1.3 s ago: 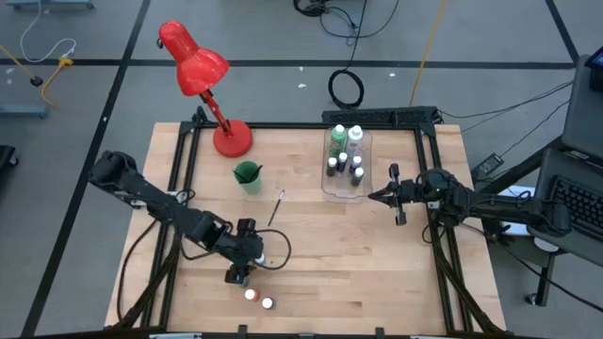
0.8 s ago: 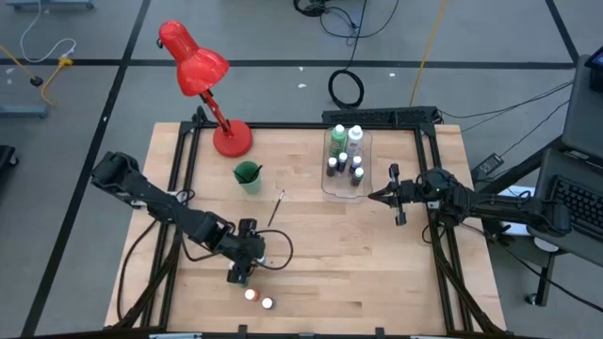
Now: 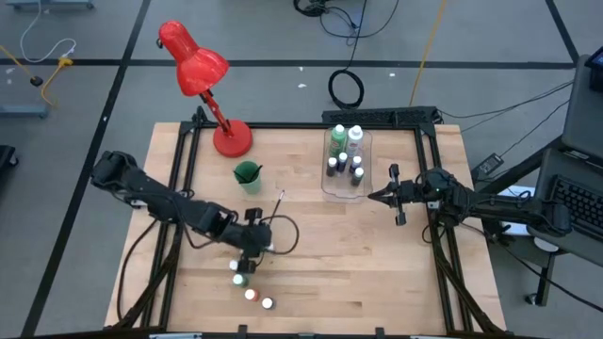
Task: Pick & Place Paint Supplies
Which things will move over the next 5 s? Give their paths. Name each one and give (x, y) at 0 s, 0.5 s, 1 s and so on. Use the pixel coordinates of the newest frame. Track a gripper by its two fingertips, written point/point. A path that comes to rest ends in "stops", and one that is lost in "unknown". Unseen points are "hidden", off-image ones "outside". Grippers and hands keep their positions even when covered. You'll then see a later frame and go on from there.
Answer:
dark blue paint bottle: (269, 247) hidden hidden hidden hidden hidden (339, 178) stops
robot's left gripper: (270, 243)/(269, 250) (306, 185)/(306, 193) (340, 164)/(341, 169) (342, 173)/(344, 178) (341, 171)/(343, 177) (338, 169)/(341, 181) (278, 189)/(280, 206) (247, 242)/(246, 258) (238, 233)/(238, 248) stops

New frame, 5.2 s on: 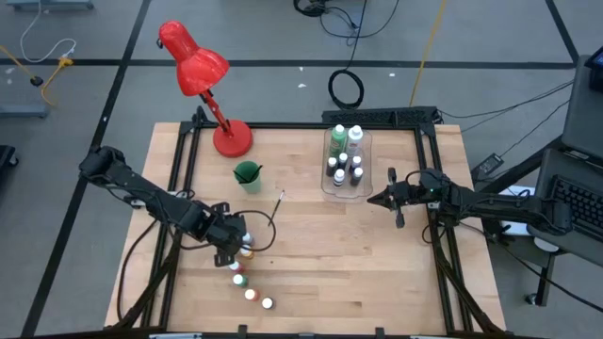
gray paint bottle: hidden hidden (249, 203) (325, 180) hidden hidden hidden (330, 175) stops
robot's left gripper: (236, 231)/(237, 245) (237, 236)/(237, 242) (244, 198)/(246, 205) (321, 171)/(323, 178) (327, 165)/(329, 170) (326, 169)/(328, 175) (326, 169)/(328, 177) (317, 161)/(322, 178) (261, 196)/(262, 212) (247, 238)/(245, 252) (256, 249)/(254, 265)

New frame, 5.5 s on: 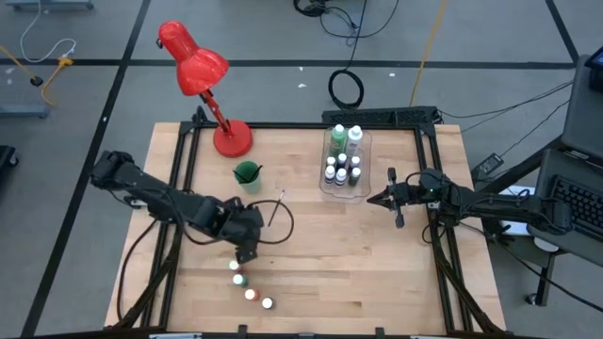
robot's left gripper: (253, 222)/(258, 242) (244, 224)/(252, 241) (241, 225)/(250, 241) (243, 225)/(248, 237) (246, 223)/(249, 228) (269, 213)/(271, 219) (326, 178)/(327, 184) (332, 166)/(334, 172) (332, 175)/(334, 180) (332, 174)/(335, 185) (321, 170)/(324, 188)

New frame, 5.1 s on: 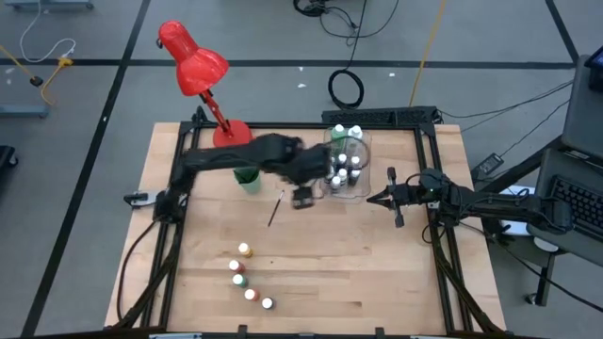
yellow paint bottle: (246, 250) (246, 250) (246, 250) hidden hidden hidden hidden (253, 244) (293, 215) (334, 184) (341, 172)
robot's left gripper: (308, 171)/(310, 190) (254, 210)/(255, 228) (242, 240)/(245, 256) (240, 231)/(245, 252) (244, 235)/(247, 257) (244, 235)/(247, 256) (245, 239)/(247, 250) (248, 243)/(248, 249) (284, 203)/(284, 210) (333, 167)/(335, 174) (346, 160)/(347, 166)

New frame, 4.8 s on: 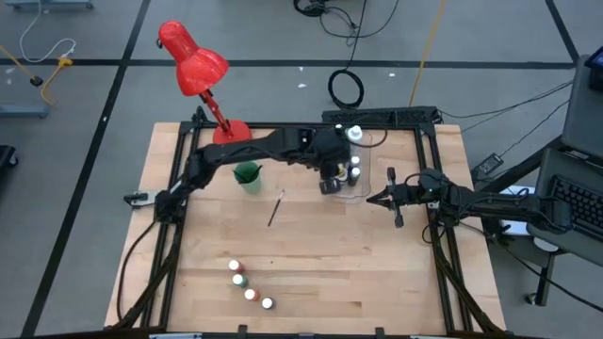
yellow paint bottle: (341, 172) hidden hidden hidden hidden (349, 184) stops
robot's left gripper: (337, 161)/(338, 167) (350, 171)/(350, 178) (348, 179)/(348, 185) (345, 178)/(346, 184) (346, 176)/(347, 186) (308, 177)/(308, 192) (258, 228)/(258, 237) (249, 237)/(249, 237) (244, 217)/(244, 217) stops

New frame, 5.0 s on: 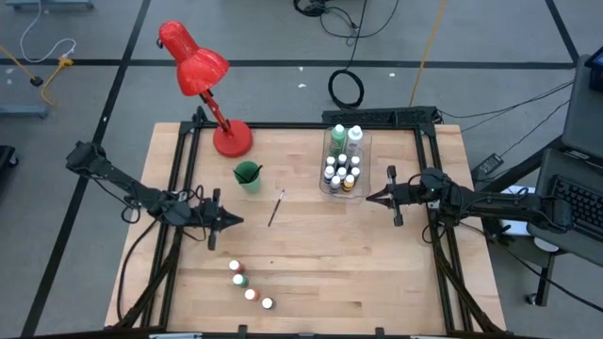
black paint bottle: (269, 303) (269, 303) (269, 303) (269, 303) (269, 303) (269, 303) (269, 302) (269, 305) (302, 233) (340, 167) (360, 150)
robot's right gripper: (367, 198)/(367, 198) (362, 220)/(362, 220) (308, 260)/(308, 259) (282, 299)/(273, 283) (268, 304)/(260, 285) (263, 311)/(258, 291) (264, 308)/(259, 290) (266, 312)/(262, 304) (278, 272)/(275, 264) (340, 168)/(341, 160) (355, 146)/(357, 140)

